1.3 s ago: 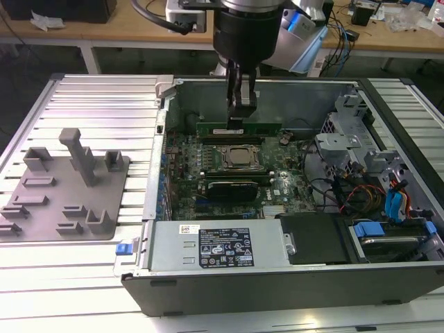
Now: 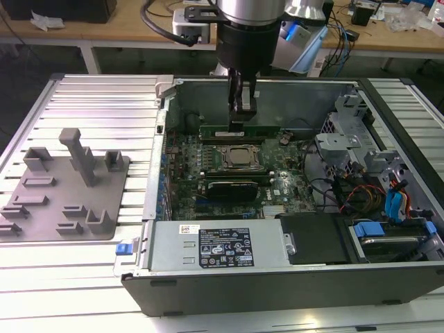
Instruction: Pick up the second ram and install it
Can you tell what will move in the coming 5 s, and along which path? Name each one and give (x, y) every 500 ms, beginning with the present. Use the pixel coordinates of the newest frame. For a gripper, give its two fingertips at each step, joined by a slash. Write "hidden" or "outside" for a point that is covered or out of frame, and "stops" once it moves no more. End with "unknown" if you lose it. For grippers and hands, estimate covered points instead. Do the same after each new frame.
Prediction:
green RAM stick: (239, 133) (239, 136) (239, 140) (239, 144) (239, 146) (239, 146) (239, 147) (239, 149) (239, 153) (238, 157) (238, 160)
gripper: (231, 141)/(231, 141) (231, 143)/(231, 143) (231, 147)/(231, 147) (231, 152)/(231, 152) (231, 155)/(231, 155) (231, 155)/(231, 155) (231, 155)/(231, 155) (231, 157)/(231, 157) (230, 161)/(230, 161) (230, 166)/(230, 166) (229, 169)/(229, 169)

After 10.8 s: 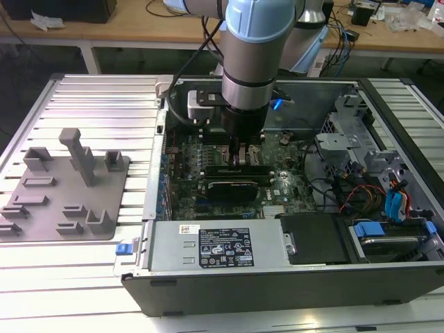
gripper: (230, 178)/(230, 178) (230, 179)/(230, 179) (230, 180)/(230, 180) (230, 181)/(230, 181) (230, 181)/(230, 181) (229, 180)/(230, 183) (230, 176)/(230, 178) (232, 169)/(232, 172) (238, 169)/(239, 172) stops

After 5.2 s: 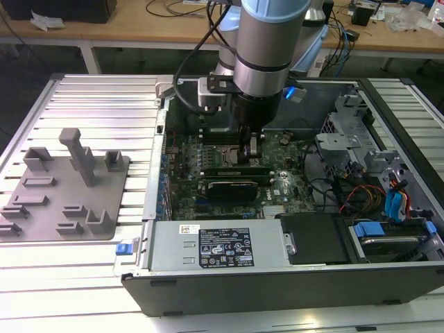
gripper: (239, 169)/(239, 172) (239, 171)/(239, 171) (244, 171)/(244, 171) (252, 171)/(252, 171) (260, 172)/(260, 172) (264, 172)/(264, 172) (264, 172)/(264, 172) (263, 174)/(263, 174) stops

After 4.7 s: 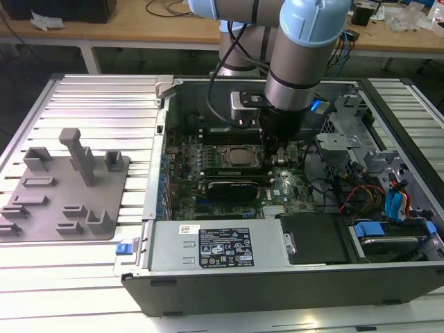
gripper: (262, 178)/(262, 178) (263, 174)/(263, 174) (263, 172)/(263, 172) (255, 172)/(255, 172) (244, 173)/(244, 173) (237, 173)/(237, 173) (228, 173)/(228, 173) (223, 173)/(223, 173) (222, 175)/(222, 175) stops

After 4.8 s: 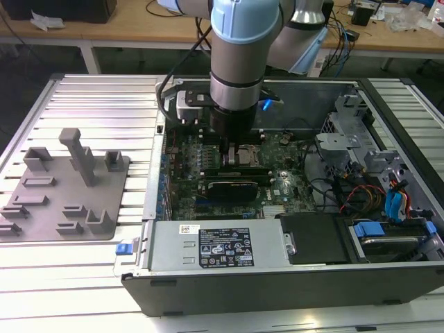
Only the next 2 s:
gripper: (221, 178)/(221, 178) (221, 179)/(221, 179) (222, 173)/(222, 173) (222, 169)/(222, 169) (226, 169)/(226, 169)

